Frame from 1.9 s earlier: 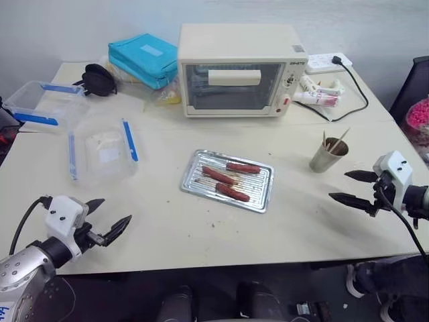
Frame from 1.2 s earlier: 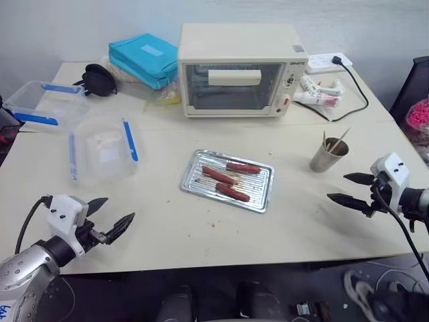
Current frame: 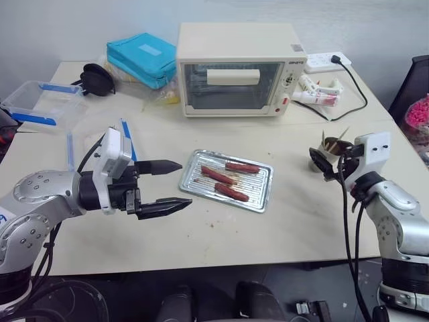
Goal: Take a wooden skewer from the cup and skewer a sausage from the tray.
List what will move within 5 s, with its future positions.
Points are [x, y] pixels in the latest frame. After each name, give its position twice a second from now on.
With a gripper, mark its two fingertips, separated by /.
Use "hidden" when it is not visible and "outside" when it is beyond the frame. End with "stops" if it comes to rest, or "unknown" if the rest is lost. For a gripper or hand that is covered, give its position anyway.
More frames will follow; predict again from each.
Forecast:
wooden skewer: [323, 155] [323, 154] [322, 154] [334, 140] [351, 124] [336, 104] [265, 121] [234, 125] [228, 128] [218, 137] [191, 154]
left gripper: [182, 166]/[193, 201] [181, 164]/[192, 198] [179, 161]/[192, 194] [183, 155]/[195, 188] [189, 145]/[201, 178] [208, 122]/[220, 155] [213, 115]/[226, 151] [212, 119]/[225, 152] [215, 128]/[222, 143] [206, 139]/[208, 143] [179, 155]/[181, 159]
right gripper: [328, 138]/[310, 148] [329, 137]/[316, 143] [329, 135]/[323, 138] [341, 118]/[337, 120] [357, 96]/[353, 99] [350, 62]/[347, 66] [282, 85]/[281, 89] [255, 93]/[253, 97] [249, 94]/[247, 98] [251, 106]/[248, 112] [255, 133]/[248, 146]

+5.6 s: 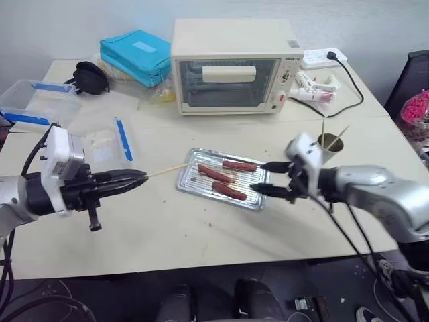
wooden skewer: [158, 174] [156, 180] [162, 177] [169, 175] [174, 174] [183, 188] [196, 190] [198, 188] [200, 185] [201, 184] [203, 183]
red sausage: [229, 191] [229, 191] [229, 191] [231, 185] [234, 177] [263, 180] [258, 186] [257, 187] [257, 187] [256, 188] [252, 186]
left gripper: [147, 174]/[149, 178] [144, 180]/[146, 185] [147, 177]/[149, 182] [152, 175]/[153, 180] [158, 175]/[159, 180] [164, 187]/[164, 192] [178, 187]/[178, 193] [180, 185]/[180, 190] [181, 183]/[181, 188] [183, 181]/[183, 186] [185, 180]/[185, 186]
right gripper: [259, 166]/[249, 186] [238, 174]/[228, 192] [231, 177]/[223, 193] [231, 178]/[226, 188] [235, 173]/[231, 180] [265, 176]/[262, 186] [260, 180]/[258, 191] [259, 181]/[257, 191] [258, 182]/[256, 192] [257, 182]/[255, 192] [254, 181]/[251, 191]

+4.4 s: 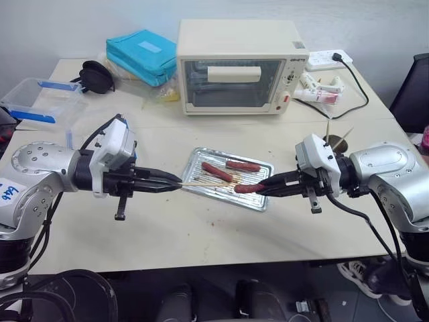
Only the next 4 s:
wooden skewer: [201, 184] [203, 184] [205, 183] [207, 184] [208, 186] [180, 165] [75, 132] [95, 155] [102, 157]
red sausage: [257, 188] [253, 186] [249, 185] [246, 185] [245, 188] [212, 152] [88, 112] [107, 142] [112, 141]
left gripper: [182, 181]/[182, 187] [184, 180]/[184, 186] [186, 180]/[186, 185] [189, 180]/[189, 185] [190, 182]/[190, 188] [162, 166]/[164, 170] [68, 141]/[72, 142] [84, 155]/[90, 156] [89, 148]/[111, 160]
right gripper: [258, 182]/[255, 193] [255, 181]/[252, 191] [251, 179]/[248, 190] [248, 180]/[245, 190] [238, 178]/[243, 207] [254, 142]/[255, 170] [246, 132]/[240, 158] [250, 130]/[243, 155] [294, 144]/[286, 167]

